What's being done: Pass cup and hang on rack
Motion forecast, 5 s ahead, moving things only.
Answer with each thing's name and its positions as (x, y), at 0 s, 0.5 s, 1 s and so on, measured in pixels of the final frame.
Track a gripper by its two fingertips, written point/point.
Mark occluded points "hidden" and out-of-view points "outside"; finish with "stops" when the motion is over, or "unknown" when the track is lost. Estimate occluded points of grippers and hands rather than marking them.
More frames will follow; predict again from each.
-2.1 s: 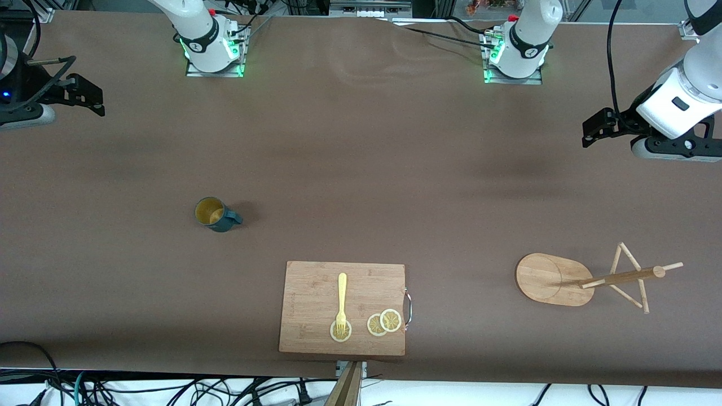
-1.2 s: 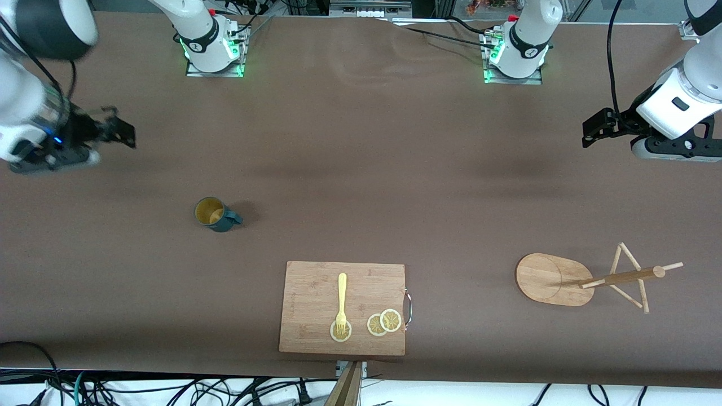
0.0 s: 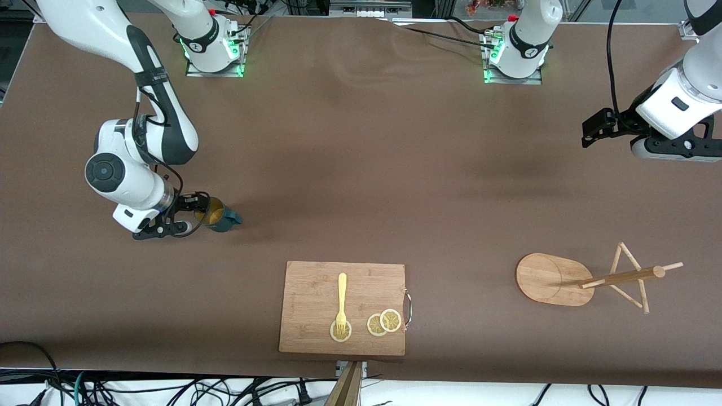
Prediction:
teal mug with yellow interior: (215, 214) (215, 214) (254, 211) (308, 204) (385, 191) (405, 182) stops
robot's left gripper: (585, 143)/(629, 146) (585, 143)/(629, 146) (585, 143)/(629, 146) (585, 143)/(629, 146) (585, 143)/(629, 146) (583, 143)/(628, 146) (582, 144)/(626, 147) (582, 144)/(626, 147) (582, 144)/(626, 147) (574, 134)/(616, 138) (542, 122)/(579, 137)
robot's right gripper: (171, 215)/(202, 210) (191, 216)/(205, 214) (222, 217)/(223, 216) (293, 204)/(294, 203) (370, 192)/(371, 192) (388, 185)/(389, 185) (393, 181)/(394, 181) (391, 187)/(393, 186) (388, 188)/(400, 186) (375, 191)/(405, 189) (269, 204)/(308, 208)

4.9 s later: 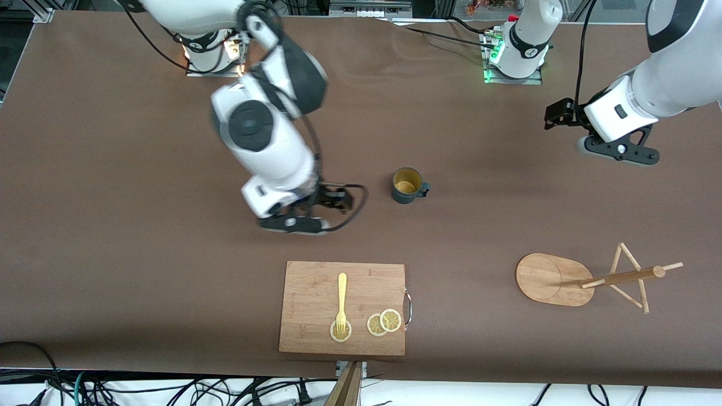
teal mug with yellow interior: (408, 186) (408, 186) (408, 186) (408, 186) (408, 186) (408, 186) (408, 187) (408, 187) (432, 185) (457, 183) (518, 189)
robot's left gripper: (548, 125)/(587, 135) (526, 127)/(552, 154) (482, 145)/(492, 178) (450, 166)/(448, 199) (437, 176)/(433, 205) (435, 176)/(431, 204) (424, 178)/(422, 197) (421, 186)/(420, 192) (425, 182)/(424, 189) (471, 178)/(470, 185) (535, 182)/(533, 189)
robot's right gripper: (302, 207)/(339, 211) (181, 178)/(222, 181) (83, 128)/(128, 129) (68, 129)/(114, 129) (55, 129)/(104, 129) (57, 130)/(105, 130) stops

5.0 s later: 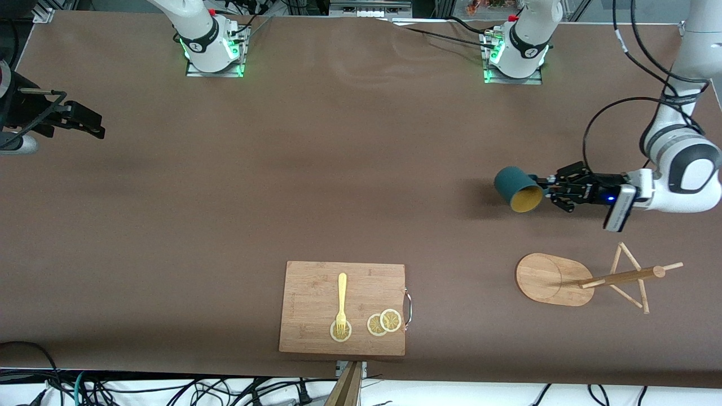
teal mug with yellow interior: (519, 189) (560, 184) (589, 200) (601, 217) (613, 233) (621, 247) (617, 250) stops
robot's left gripper: (535, 182)/(534, 189) (576, 176)/(573, 181) (608, 191)/(603, 193) (636, 212)/(627, 213) (638, 229)/(629, 230) (639, 235)/(630, 235) (660, 234)/(633, 237) (679, 208)/(649, 215) (662, 190)/(654, 197) (610, 176)/(639, 186) (565, 161)/(610, 172)

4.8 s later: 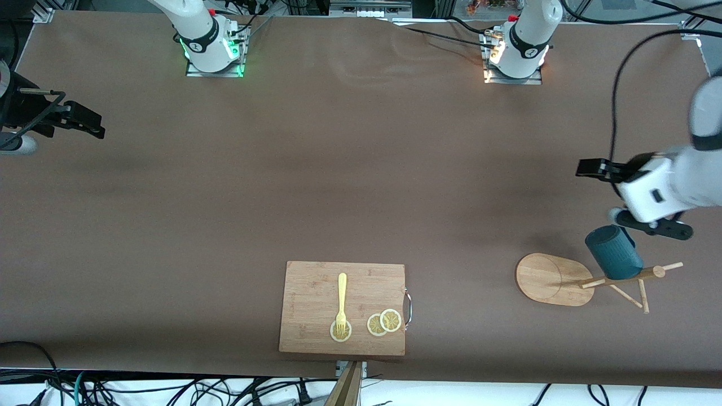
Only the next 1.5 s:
robot's left gripper: (579, 170)/(620, 180) (574, 170)/(621, 180) (584, 169)/(629, 177) (580, 152)/(623, 159)

